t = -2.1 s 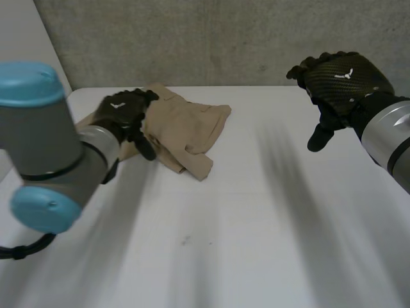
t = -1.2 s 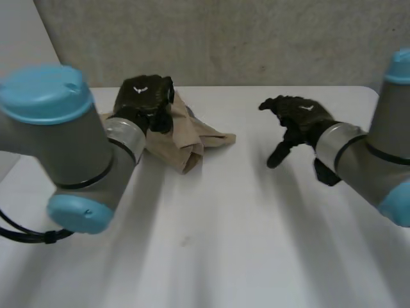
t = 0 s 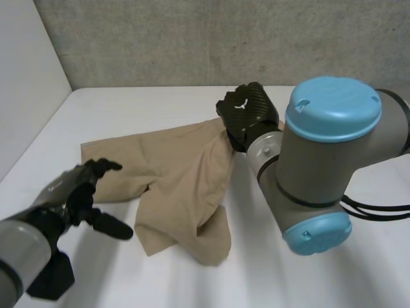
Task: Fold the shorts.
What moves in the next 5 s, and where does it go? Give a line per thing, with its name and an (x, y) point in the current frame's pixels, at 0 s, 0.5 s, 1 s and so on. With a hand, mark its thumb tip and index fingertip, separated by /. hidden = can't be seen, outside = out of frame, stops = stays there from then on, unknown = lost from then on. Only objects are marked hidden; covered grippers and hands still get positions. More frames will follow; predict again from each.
tan shorts: (179, 181) (173, 176) (169, 181) (168, 195) (173, 169) (191, 51) (187, 170) (184, 181) (185, 181) (186, 180) (194, 189)
left black robot hand: (129, 234)/(120, 167) (160, 278)/(145, 213) (160, 263)/(147, 213) (133, 227)/(130, 197) (111, 199)/(116, 184) outside (138, 202)/(151, 169) (121, 224)/(129, 175) (119, 261)/(123, 228) (127, 251)/(128, 238) (90, 249)/(97, 236)
right black robot hand: (233, 145)/(225, 129) (185, 150)/(171, 127) (187, 165)/(171, 141) (233, 189)/(216, 169) (269, 209)/(252, 191) outside (259, 185)/(247, 166) (274, 207)/(260, 184) (275, 209)/(261, 185) (276, 209)/(262, 185) (296, 237)/(270, 212)

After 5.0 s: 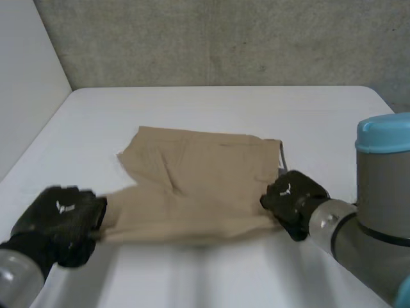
tan shorts: (194, 189) (198, 209) (202, 228) (202, 227) (201, 226) (201, 226) (200, 225) (198, 224) (198, 223) (198, 222) (200, 217)
left black robot hand: (90, 249)/(97, 236) (123, 215)/(134, 195) (156, 181)/(170, 154) (150, 177)/(166, 152) (145, 177)/(162, 155) (144, 182)/(156, 169) (121, 203)/(135, 190) (106, 219)/(121, 199) (109, 219)/(126, 185) (113, 219)/(131, 170) (115, 242)/(133, 184)
right black robot hand: (296, 237)/(270, 212) (300, 258)/(271, 232) (304, 279)/(272, 252) (304, 276)/(272, 249) (304, 274)/(273, 248) (305, 274)/(274, 248) (306, 275)/(274, 248) (303, 271)/(273, 245) (297, 259)/(271, 233) (291, 247)/(270, 222) (289, 236)/(272, 212)

